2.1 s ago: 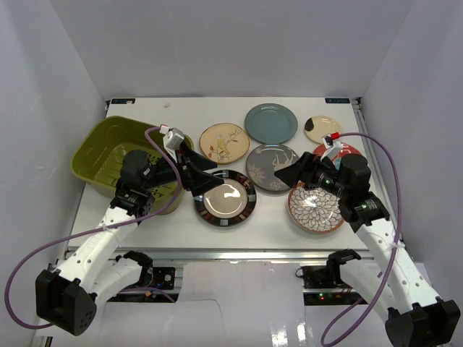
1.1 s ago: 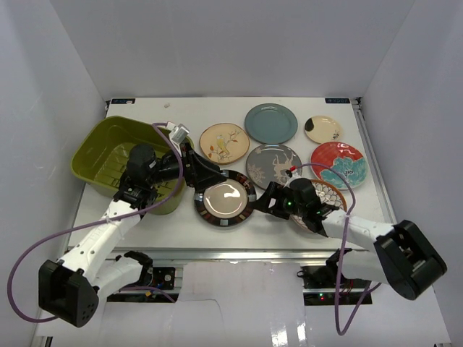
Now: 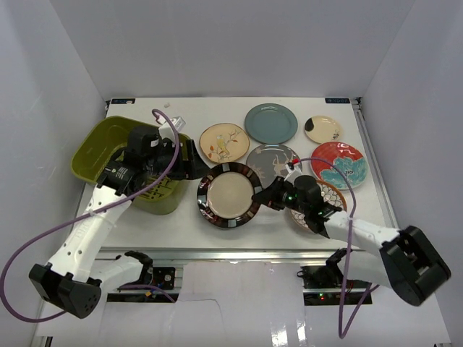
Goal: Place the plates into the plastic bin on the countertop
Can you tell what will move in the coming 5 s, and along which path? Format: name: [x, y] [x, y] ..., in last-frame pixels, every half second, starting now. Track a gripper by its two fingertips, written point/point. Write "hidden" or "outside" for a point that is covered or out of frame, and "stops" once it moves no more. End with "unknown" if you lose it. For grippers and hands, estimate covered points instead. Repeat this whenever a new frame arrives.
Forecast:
dark-rimmed beige plate: [229, 194] [241, 174] [237, 174] [232, 167] [179, 137] [144, 151] [144, 165] [146, 170] [145, 173] stops
robot's left gripper: [196, 170]/[212, 171] [203, 173]/[218, 173] [213, 175]/[216, 175] [216, 169]/[217, 169] [138, 142]/[138, 141] [129, 163]/[129, 163] [124, 174]/[134, 164] [119, 173]/[136, 156] [116, 147]/[136, 131] [222, 152]/[243, 149] [234, 182]/[251, 175]
robot's right gripper: [252, 196]/[253, 196] [265, 178]/[266, 178] [262, 177]/[262, 177] [263, 169]/[267, 171] [270, 172]/[279, 172] [270, 177]/[281, 177] [271, 178]/[284, 178] [272, 180]/[288, 184] [277, 181]/[294, 187] [291, 169]/[310, 174] [299, 170]/[319, 176]

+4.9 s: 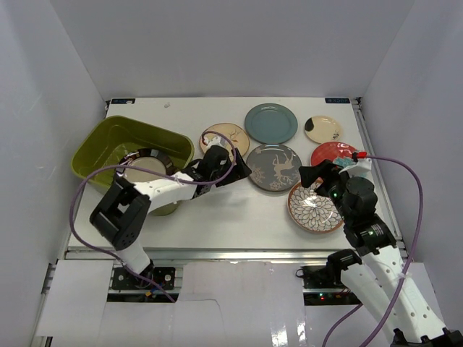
gray reindeer plate: [273, 168] [275, 168] [278, 168] [267, 167] [208, 117] [151, 140] [142, 156] [146, 160] [149, 167] [152, 173] [152, 173]
robot's left gripper: [232, 177]/[250, 171] [246, 173]/[258, 168] [256, 166]/[256, 166] [244, 164]/[244, 164] [185, 121]/[185, 121] [127, 150]/[127, 150] [121, 160]/[121, 160] [122, 162]/[125, 159] [116, 173]/[133, 157] [114, 148]/[132, 132] [177, 157]/[194, 155]
robot's right gripper: [300, 167]/[320, 173] [296, 172]/[316, 177] [294, 172]/[313, 177] [293, 172]/[312, 176] [291, 175]/[310, 178] [285, 179]/[303, 180] [284, 179]/[302, 180] [281, 183]/[298, 184] [265, 184]/[280, 188] [248, 161]/[261, 169] [234, 145]/[245, 154]

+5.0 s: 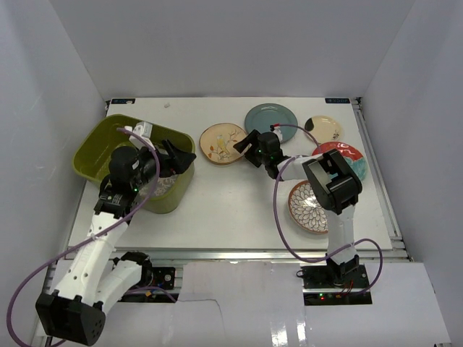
tan bird plate: [224, 143] [225, 148] [217, 121] [156, 141] [141, 163] [145, 171] [152, 174] stops
petal-patterned plate with brown rim: [317, 206] [317, 206] [317, 206] [317, 206] [317, 206] [317, 206] [317, 206] [317, 206] [317, 206] [317, 206] [308, 214]
robot's left gripper: [176, 156]/[194, 154] [179, 155]/[198, 157] [176, 127]/[195, 134] [171, 121]/[189, 133] [169, 123]/[188, 134] [172, 127]/[191, 136] [168, 126]/[188, 133] [186, 124]/[202, 132] [262, 198]/[279, 202] [280, 204]/[296, 207] [294, 202]/[294, 202]
robot's right gripper: [235, 146]/[246, 155] [240, 149]/[241, 149] [255, 121]/[256, 121] [173, 127]/[174, 127] [162, 152]/[163, 152] [155, 151]/[167, 150] [150, 157]/[171, 154] [215, 110]/[231, 109] [315, 122]/[335, 128] [308, 138]/[328, 141] [305, 142]/[323, 145]

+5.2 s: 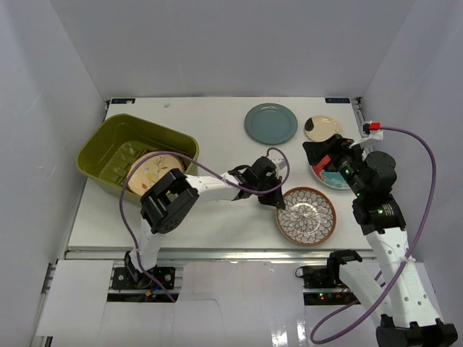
petal-patterned plate with brown rim: [305, 216] [228, 141] [154, 147] [151, 161] [154, 160] [159, 167] stops
plain teal plate: [271, 124] [271, 124] [271, 124] [271, 124] [271, 124] [271, 124] [270, 123] [270, 123] [269, 123] [261, 124] [254, 128]
robot's left gripper: [283, 206]/[283, 206] [198, 140]/[198, 140] [131, 158]/[131, 158] [130, 167]/[130, 167] [125, 172]/[141, 160] [119, 168]/[138, 153] [133, 143]/[152, 130] [193, 151]/[208, 156] [201, 154]/[215, 159] [212, 140]/[226, 138] [221, 139]/[234, 134]
robot's right gripper: [305, 143]/[324, 145] [305, 142]/[323, 144] [297, 147]/[313, 149] [293, 152]/[309, 154] [285, 160]/[298, 165] [282, 158]/[295, 169] [281, 147]/[290, 159] [276, 134]/[280, 143] [276, 132]/[276, 133] [277, 138]/[277, 138] [277, 139]/[277, 140]

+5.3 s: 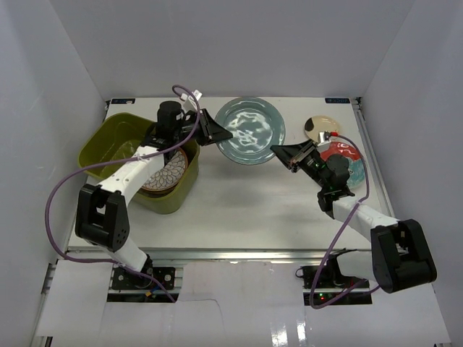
plain teal plate: [250, 131] [226, 134] [159, 133] [148, 149] [151, 161] [151, 164] stops
robot's left gripper: [230, 137]/[232, 136] [216, 136]/[216, 136] [137, 137]/[138, 137] [137, 160]/[137, 160] [131, 169]/[147, 153] [114, 168]/[134, 153] [116, 158]/[137, 147] [140, 117]/[163, 107] [271, 157]/[291, 160] [293, 175]/[310, 173] [312, 171]/[322, 167]
robot's right gripper: [271, 146]/[271, 146] [271, 138]/[273, 147] [275, 142]/[281, 149] [275, 145]/[283, 152] [275, 146]/[285, 153] [276, 148]/[287, 156] [278, 142]/[290, 149] [284, 133]/[298, 139] [335, 98]/[356, 104] [328, 108]/[348, 113] [313, 124]/[329, 127]

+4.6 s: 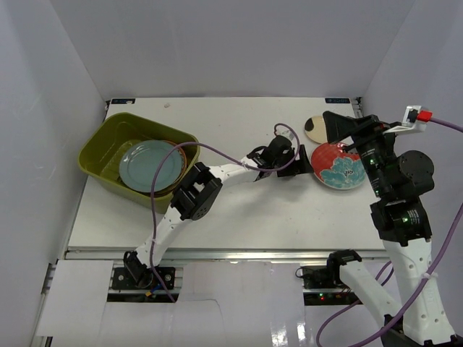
red plate with teal flower: [339, 166] [339, 166] [334, 166] [272, 137] [168, 115] [152, 160] [156, 160] [157, 163] stops
small cream plate with dark spot: [323, 129] [323, 129] [323, 129] [323, 129] [323, 129] [323, 129] [323, 129] [323, 129] [323, 129] [317, 130] [286, 131]
robot's left gripper: [295, 174]/[313, 171] [313, 171]/[322, 167] [315, 171]/[315, 171] [276, 175]/[276, 175] [143, 128]/[144, 128] [136, 167]/[136, 167] [131, 174]/[146, 161] [125, 162]/[147, 148] [145, 145]/[169, 139] [188, 147]/[207, 152] [209, 137]/[225, 140]
robot's right gripper: [325, 111]/[345, 116] [312, 125]/[328, 127] [310, 129]/[324, 129] [310, 129]/[324, 129] [317, 127]/[334, 127] [306, 128]/[323, 131] [295, 140]/[310, 146] [314, 148]/[322, 155] [329, 138]/[338, 151] [330, 137]/[330, 138] [313, 134]/[313, 134]

